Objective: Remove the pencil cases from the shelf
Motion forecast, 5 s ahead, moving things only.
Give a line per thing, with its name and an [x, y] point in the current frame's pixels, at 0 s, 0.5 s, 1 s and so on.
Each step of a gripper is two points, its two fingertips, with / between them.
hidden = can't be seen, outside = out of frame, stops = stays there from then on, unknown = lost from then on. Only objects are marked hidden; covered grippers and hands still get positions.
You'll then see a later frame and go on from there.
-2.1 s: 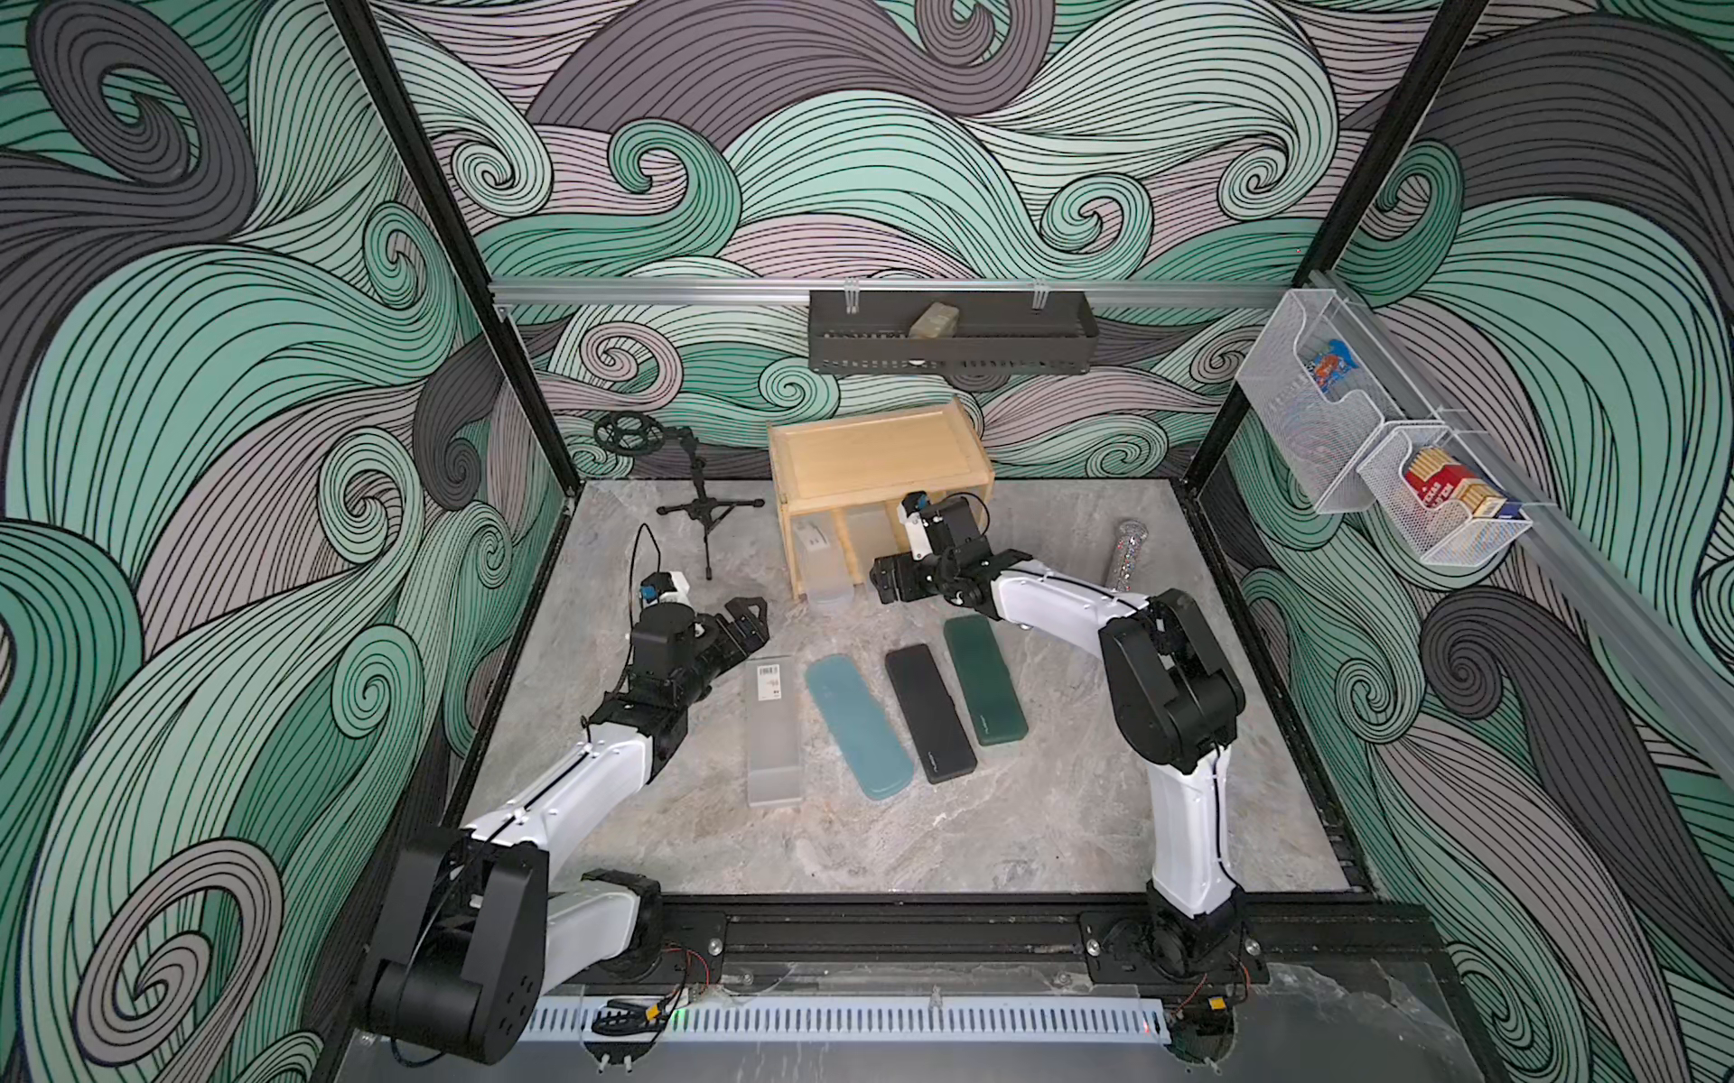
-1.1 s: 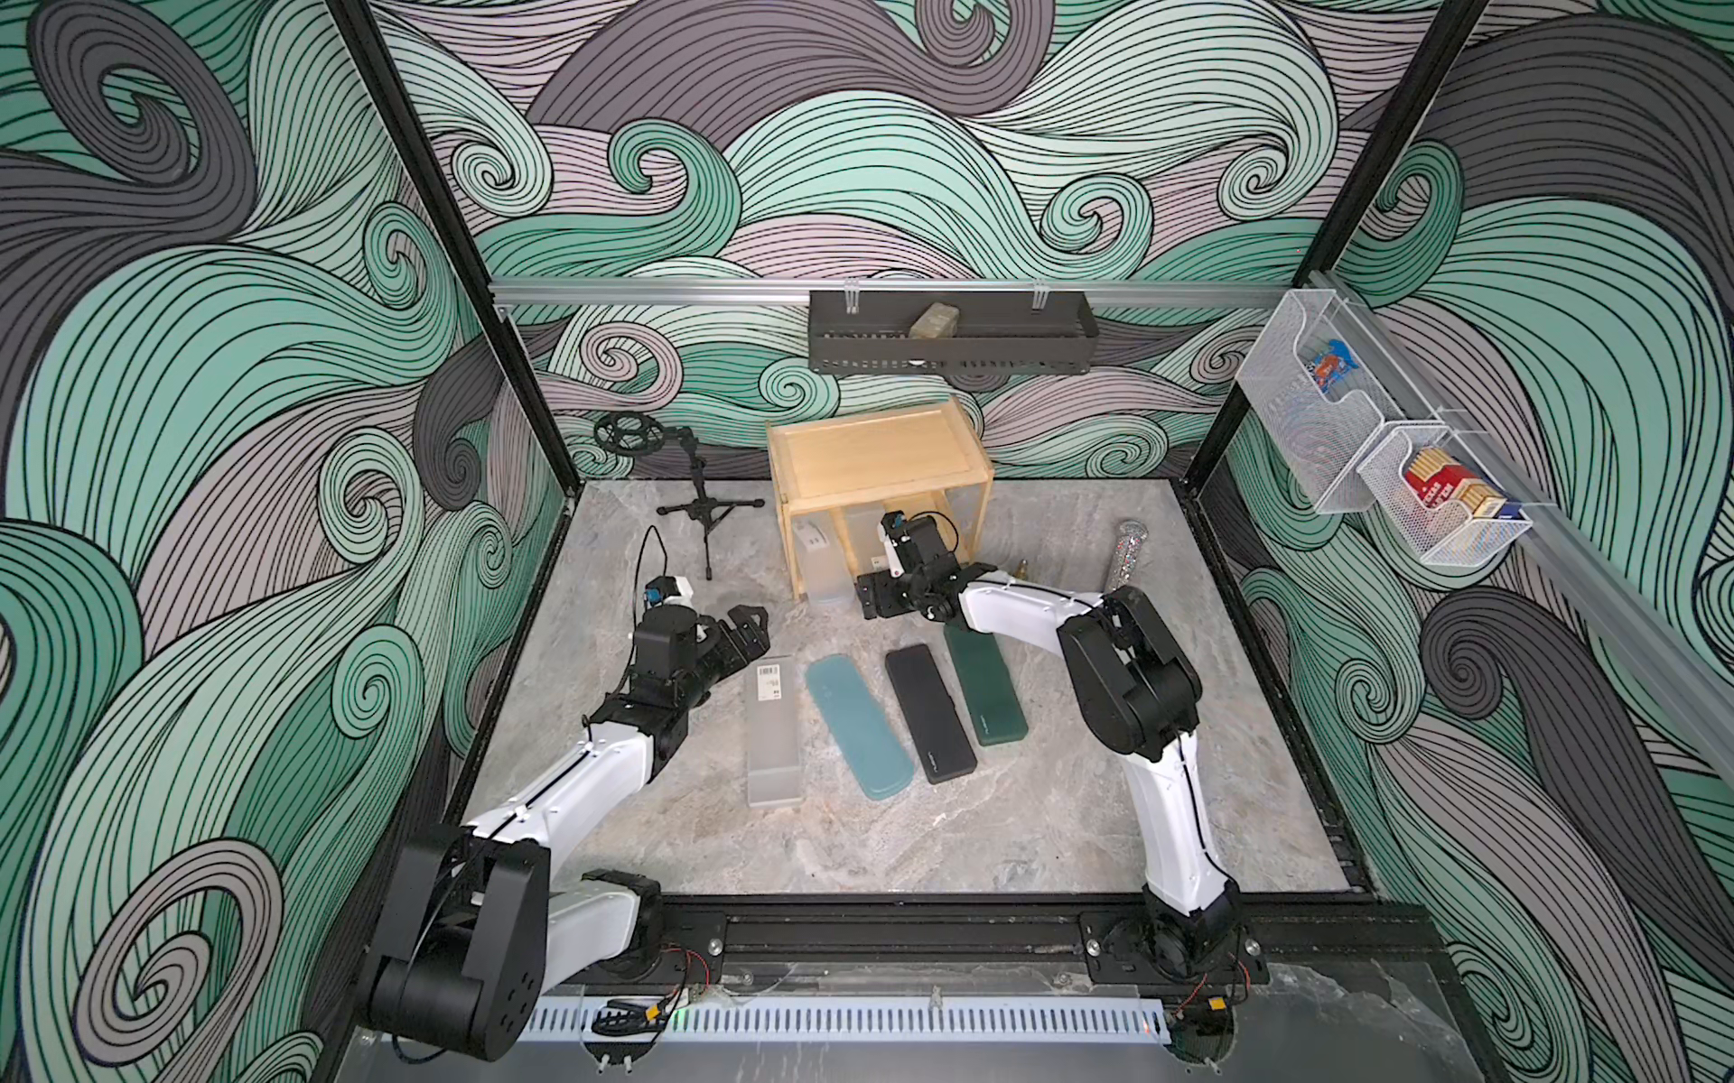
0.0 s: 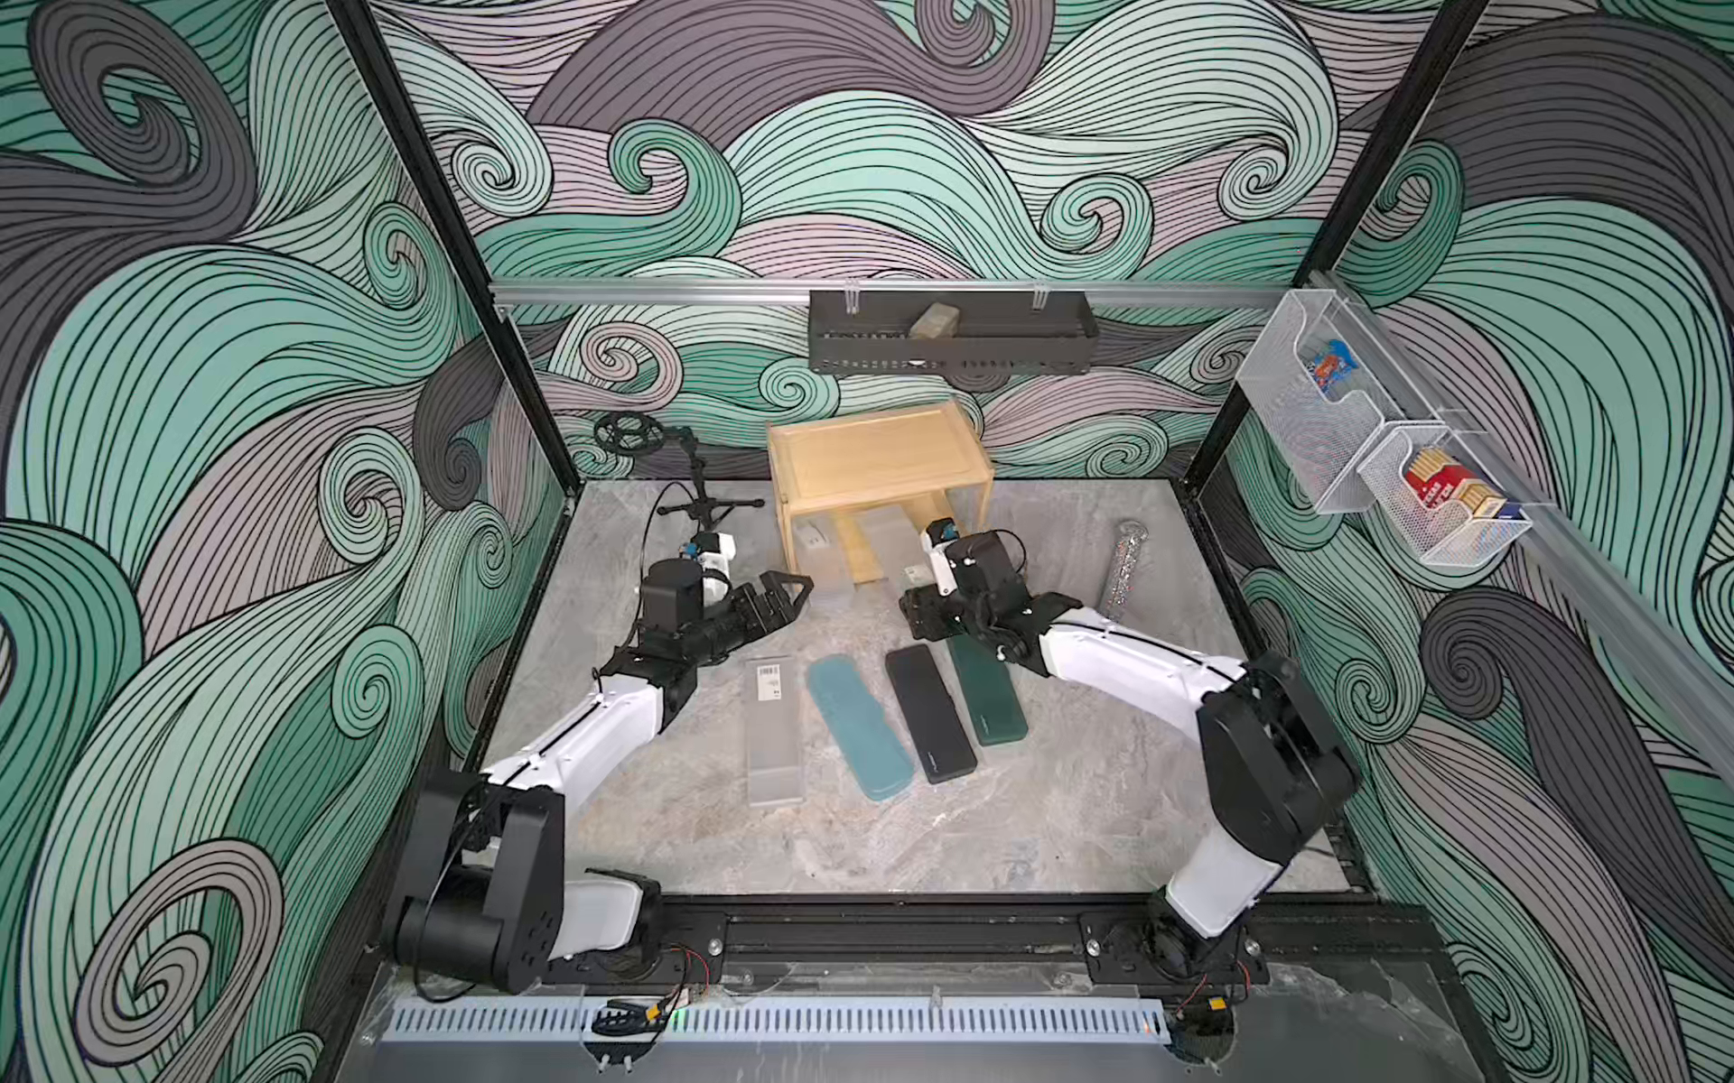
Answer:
wide frosted pencil case: [897, 547] [894, 583] [863, 607] [845, 615] [835, 624] [802, 627] [747, 638] stops
robot's left gripper: [771, 607]/[811, 585] [825, 633]/[849, 609] [828, 639]/[850, 613] [828, 640]/[849, 613] [831, 638]/[841, 625] [822, 648]/[831, 640] [713, 637]/[746, 625] [664, 667]/[714, 643] [701, 685]/[737, 643] [650, 650]/[688, 607] [661, 661]/[696, 617]
robot's right gripper: [902, 604]/[945, 591] [906, 640]/[951, 621] [880, 656]/[924, 635] [859, 687]/[904, 661] [852, 689]/[898, 661] [843, 693]/[901, 657] [882, 636]/[938, 607] [869, 660]/[918, 624] [787, 662]/[833, 622] [748, 678]/[795, 639] [741, 683]/[784, 649]

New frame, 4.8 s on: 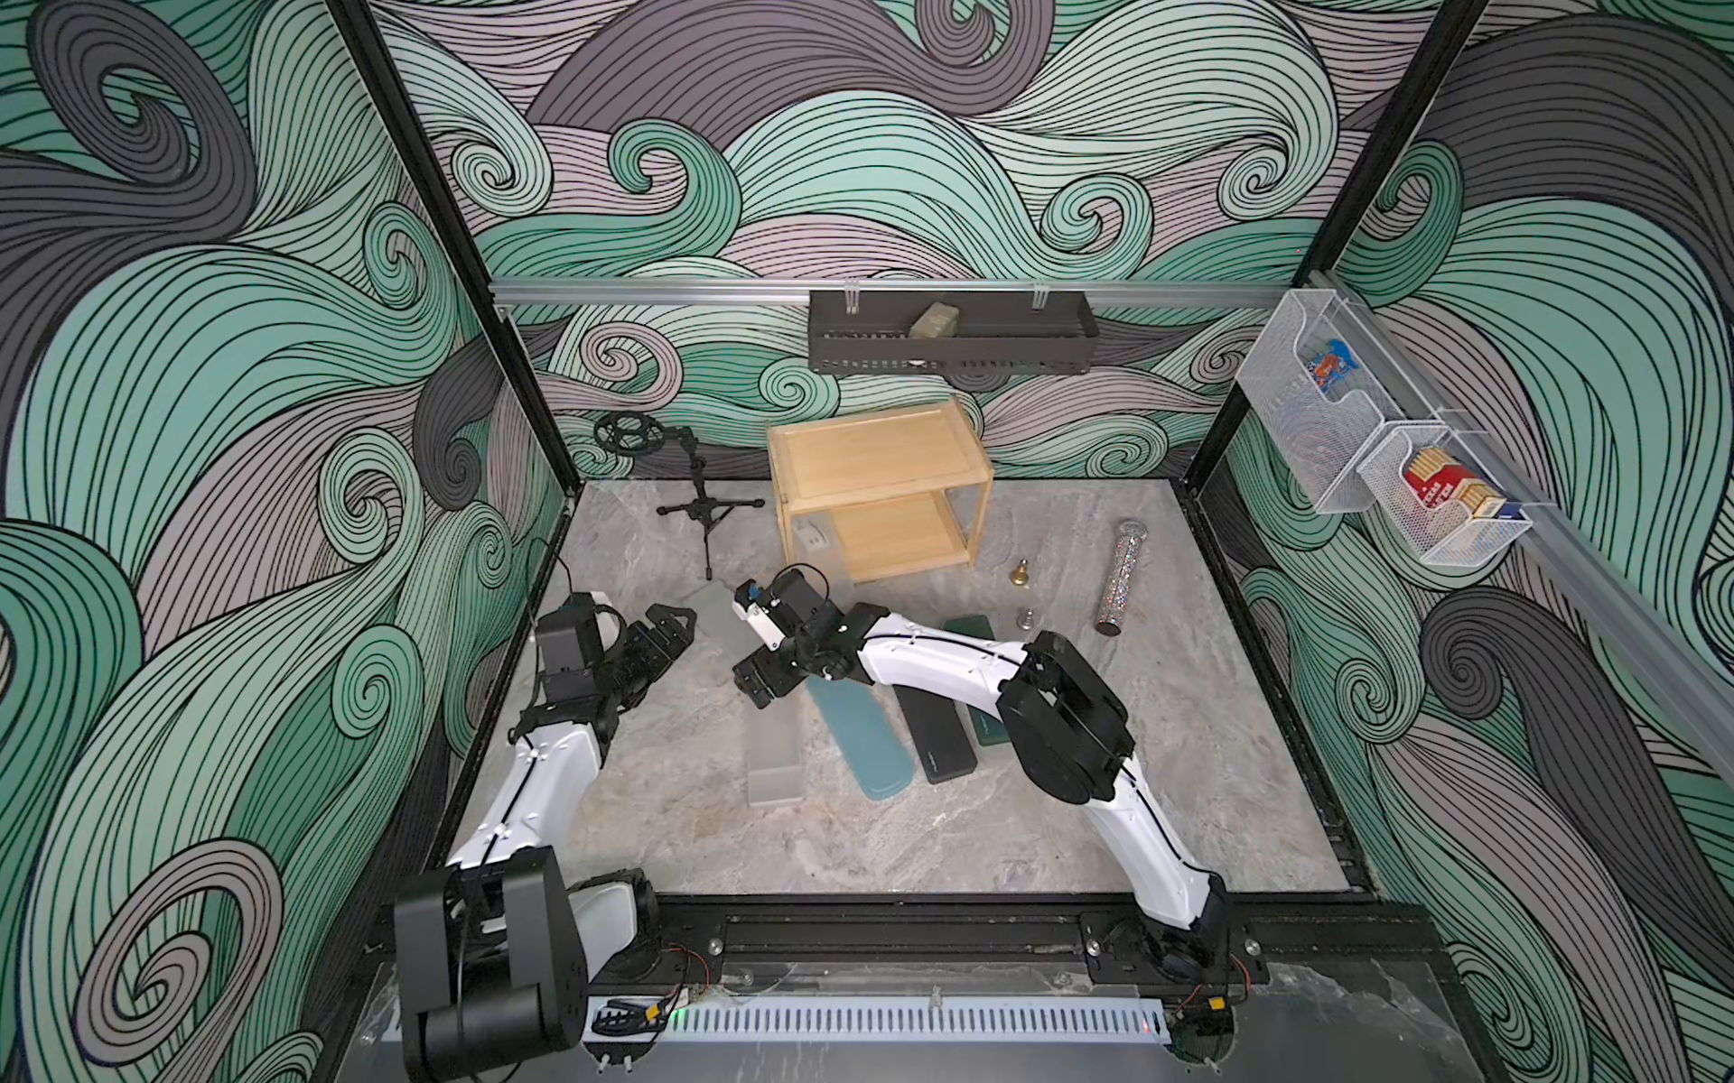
wide frosted pencil case: [742, 631] [740, 631] [738, 616] [737, 601] [742, 598] [767, 614] [784, 620] [794, 612] [794, 604] [791, 531] [764, 534]
robot's left gripper: [656, 658]/[692, 614] [659, 660]/[694, 616] [673, 652]/[703, 611] [702, 612]/[709, 586] [683, 610]/[706, 589] [679, 589]/[698, 574] [696, 581]/[702, 576] [696, 586]/[702, 579] [698, 592]/[707, 594] [685, 560]/[680, 580] [681, 529]/[672, 570]
robot's right gripper: [740, 683]/[788, 644] [745, 680]/[782, 651] [746, 665]/[782, 639] [775, 640]/[803, 617] [798, 636]/[817, 619] [834, 650]/[842, 635] [868, 655]/[859, 650] [879, 634]/[861, 649] [880, 628]/[861, 645] [902, 571]/[867, 588] [883, 574]/[836, 592]

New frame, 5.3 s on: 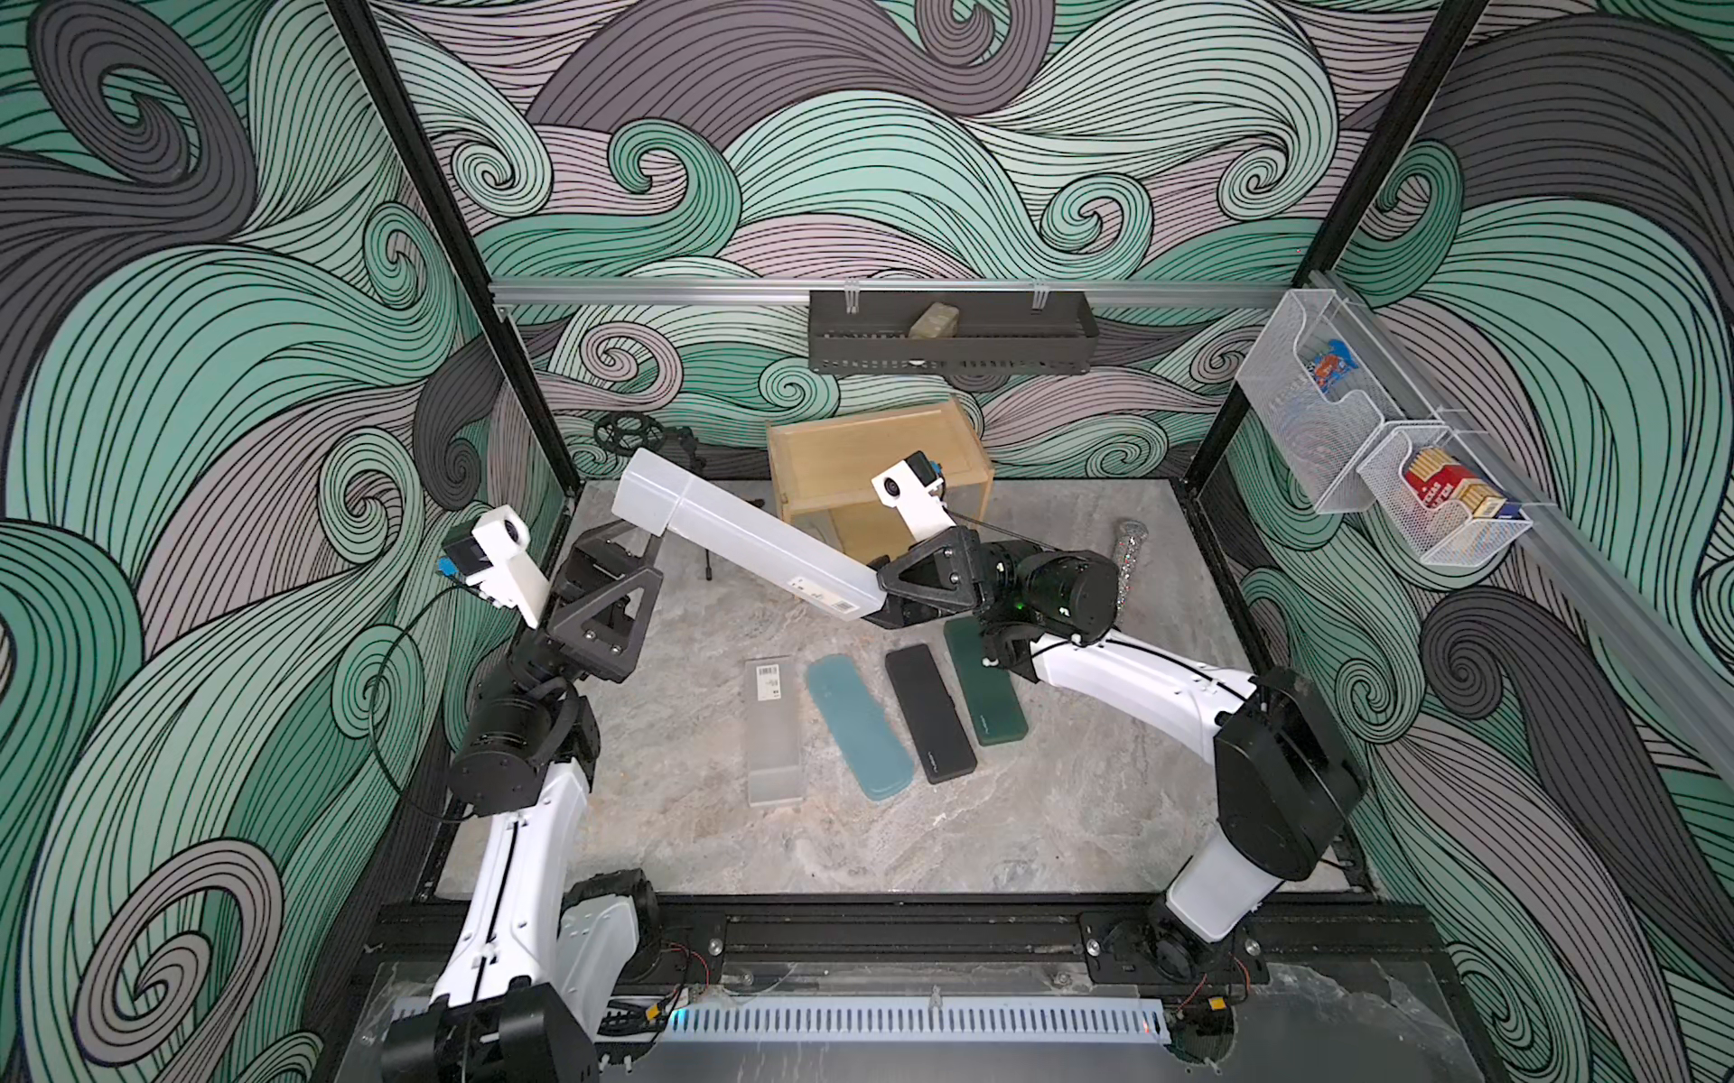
wide frosted pencil case: [748, 536] [738, 549] [733, 556] [730, 557] [729, 555] [728, 553] [722, 556] [715, 563] [707, 566] [798, 735] [886, 898]
robot's left gripper: [662, 511]/[655, 570] [648, 500]/[638, 565] [634, 490]/[624, 561] [626, 495]/[616, 547] [625, 501]/[618, 538] [622, 504]/[616, 530] [620, 497]/[611, 534] [618, 500]/[608, 530] [610, 507]/[600, 539] [602, 508]/[589, 543] [626, 522]/[619, 546]
robot's right gripper: [878, 580]/[831, 599] [873, 589]/[825, 608] [869, 597]/[820, 616] [869, 598]/[819, 617] [869, 598]/[818, 616] [867, 601]/[814, 620] [860, 610]/[808, 629] [845, 612]/[796, 635] [829, 608]/[782, 634] [819, 596]/[770, 623] [864, 558]/[828, 600]

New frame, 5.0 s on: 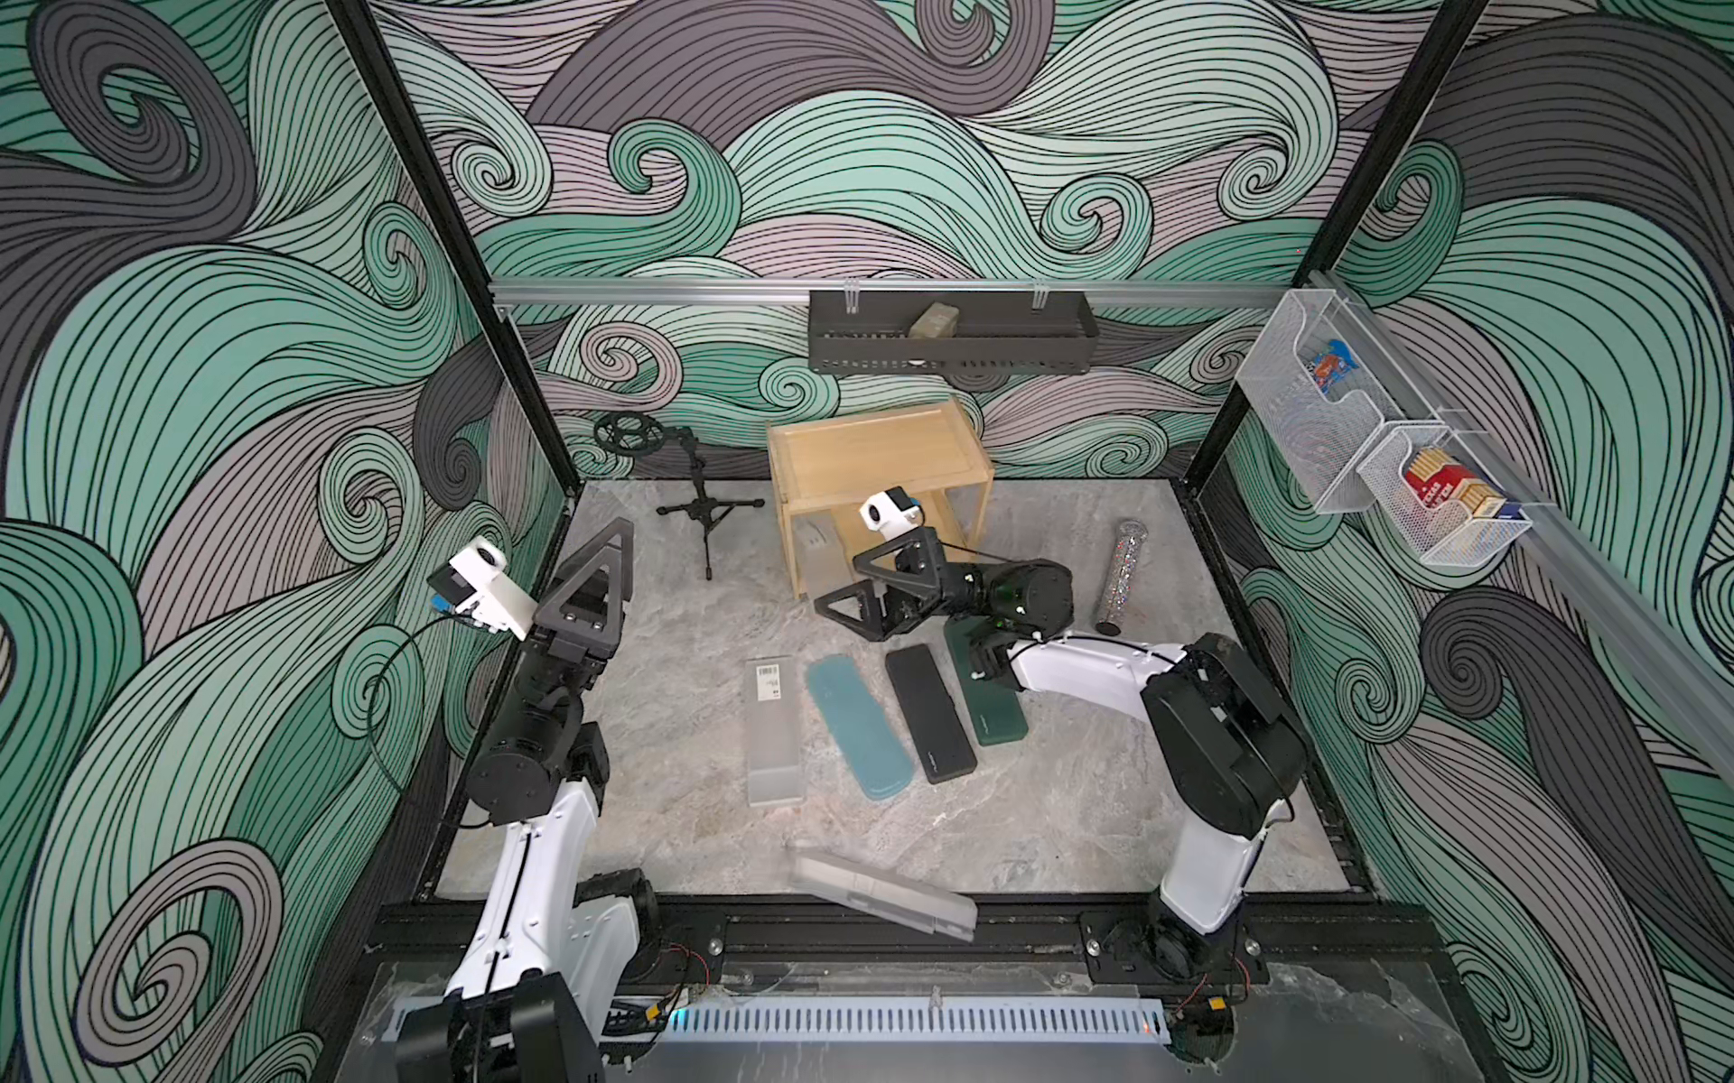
wide frosted pencil case: [883, 893] [894, 912] [894, 912] [893, 916] [889, 923] [884, 860] [911, 731] [913, 718] [886, 725] [857, 723] [828, 719]
robot's left gripper: [623, 522]/[614, 547] [690, 503]/[716, 522] [740, 579]/[794, 586] [725, 595]/[783, 593] [716, 593]/[777, 590] [707, 580]/[768, 576] [752, 540]/[761, 551] [788, 584]/[773, 637] [805, 589]/[786, 636] [798, 598]/[775, 671] [796, 608]/[766, 696]
robot's right gripper: [854, 564]/[816, 605] [890, 523]/[926, 516] [891, 824]/[937, 773] [872, 936]/[908, 865] [863, 950]/[890, 895] [859, 908]/[886, 861] [906, 722]/[902, 683] [952, 719]/[903, 692] [900, 729]/[849, 719] [878, 703]/[826, 696] [833, 708]/[785, 706]

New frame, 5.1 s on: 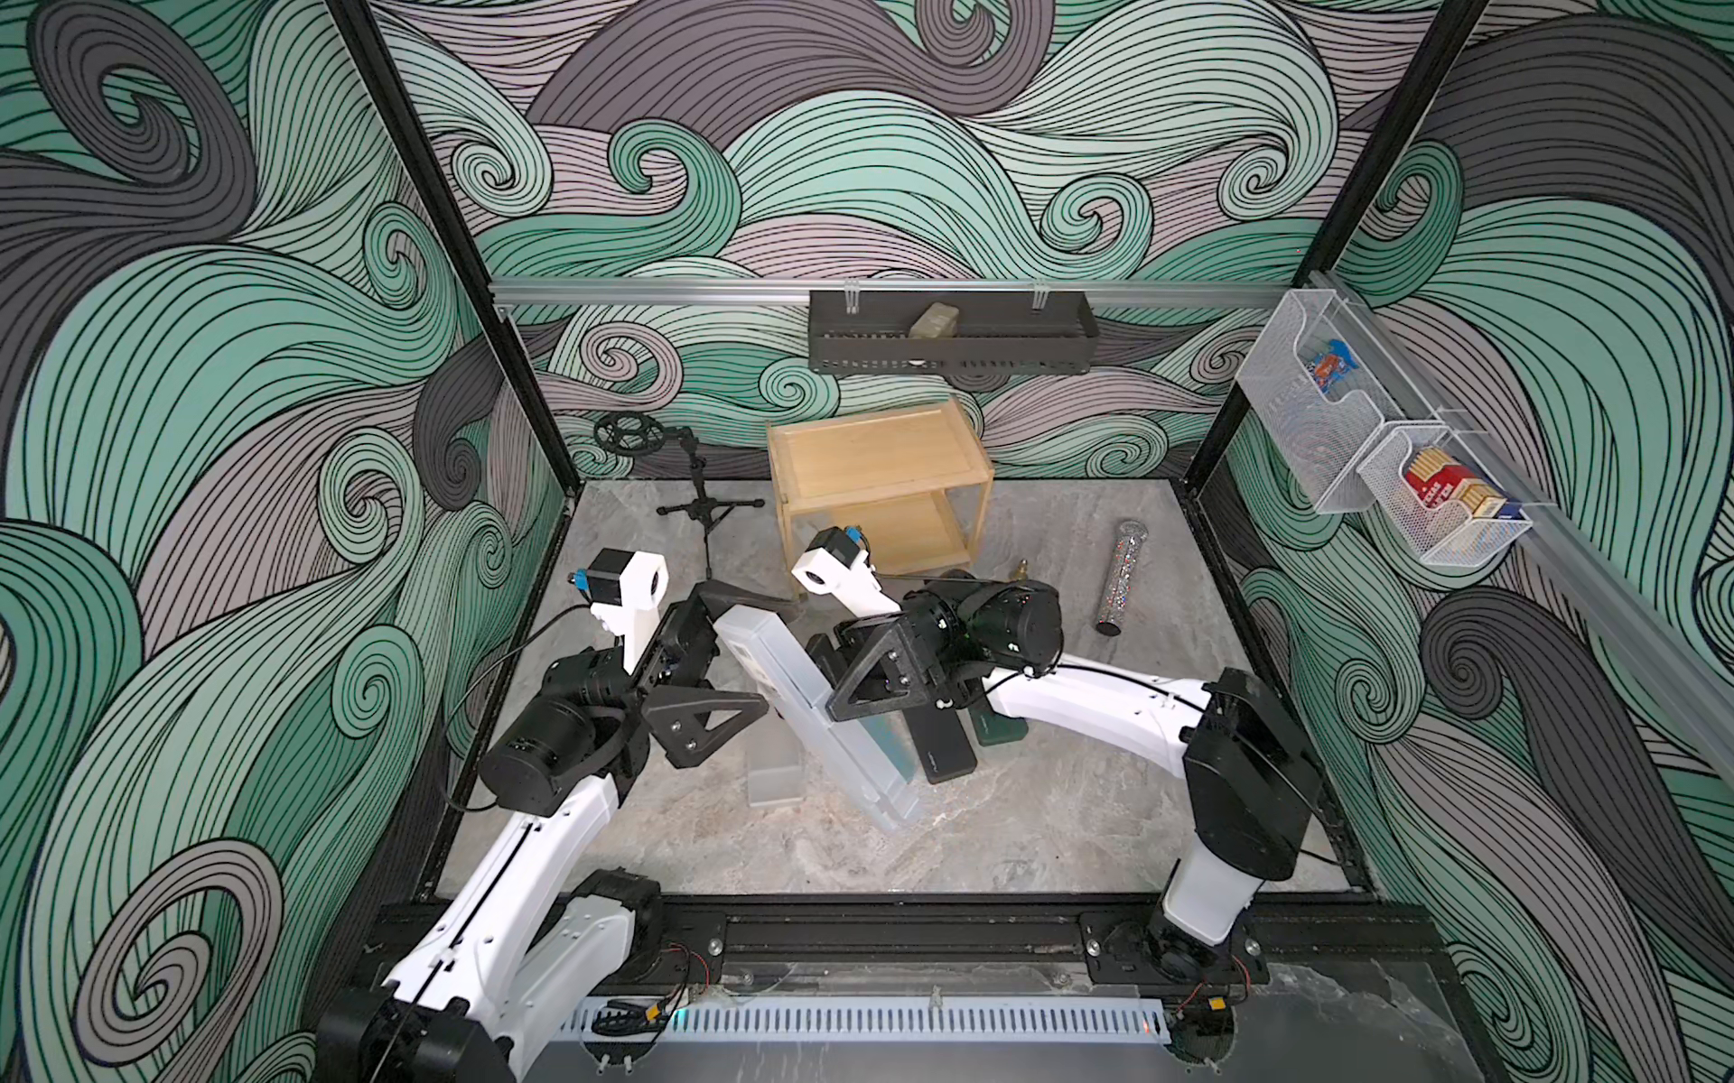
wide frosted pencil case: [821, 717] [815, 778] [809, 838] [832, 888] [832, 888] [832, 888] [829, 893] [825, 899] [821, 901] [876, 762] [1027, 661]
robot's left gripper: [793, 609]/[764, 699] [786, 625]/[770, 678] [790, 608]/[776, 653] [784, 580]/[778, 631] [686, 529]/[751, 532] [645, 594]/[717, 584] [644, 597]/[716, 586] [648, 601]/[719, 591] [648, 602]/[718, 592] [654, 596]/[724, 586] [677, 592]/[742, 584]
robot's right gripper: [828, 711]/[781, 711] [827, 715]/[778, 714] [815, 706]/[762, 711] [889, 606]/[859, 625] [900, 593]/[943, 574] [870, 887]/[885, 802] [828, 923]/[827, 834] [816, 936]/[811, 858] [819, 934]/[815, 876] [831, 801]/[846, 749] [994, 670]/[1037, 658]

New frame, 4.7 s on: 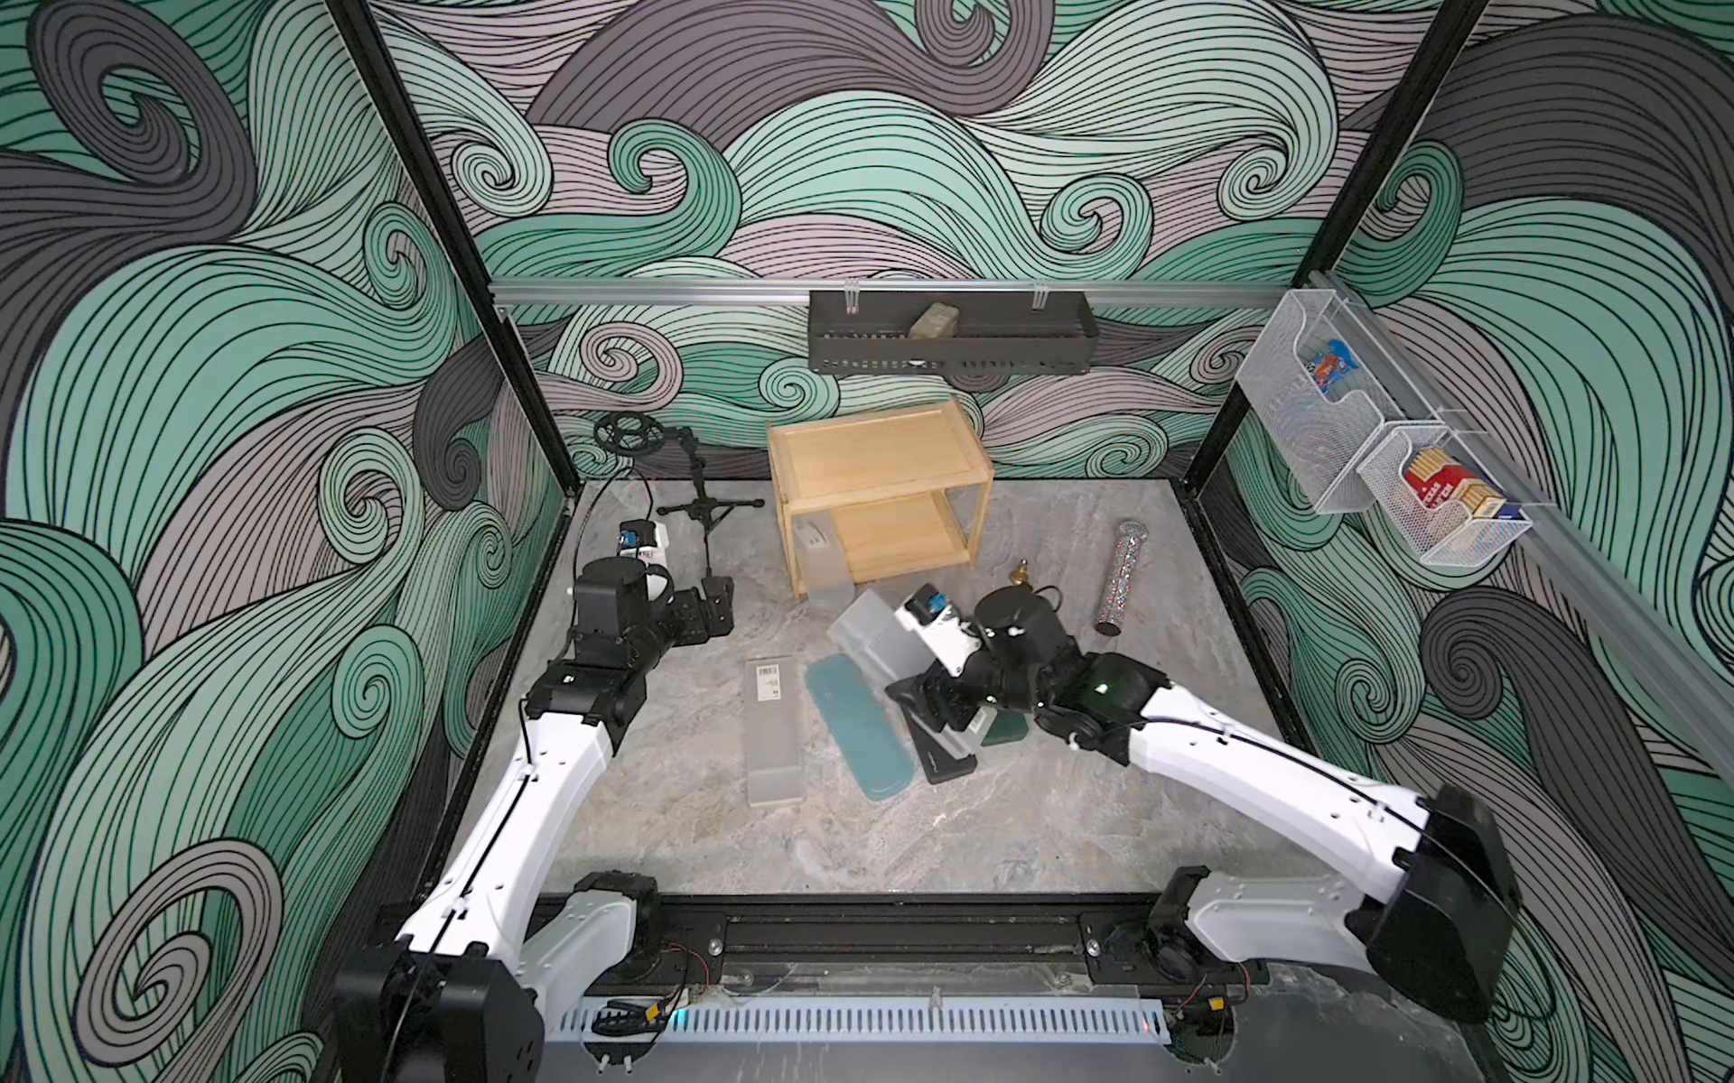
wide frosted pencil case: [913, 671] [1046, 674] [1075, 706] [1073, 728] stops
robot's left gripper: [663, 592]/[731, 582] [686, 590]/[749, 580] [697, 588]/[756, 576] [698, 587]/[757, 575] [712, 603]/[769, 586] [703, 598]/[762, 582] [692, 595]/[754, 581] [692, 596]/[754, 582] [692, 596]/[755, 582] [676, 592]/[741, 578] [673, 588]/[740, 572]
robot's right gripper: [888, 693]/[918, 655] [1019, 693]/[1064, 689] [1037, 703]/[1084, 709] [1033, 704]/[1098, 715] [938, 603]/[998, 592] [835, 610]/[888, 592] [806, 606]/[858, 588] [803, 606]/[852, 588] [811, 607]/[851, 592] [852, 632]/[894, 613] [813, 608]/[867, 589]

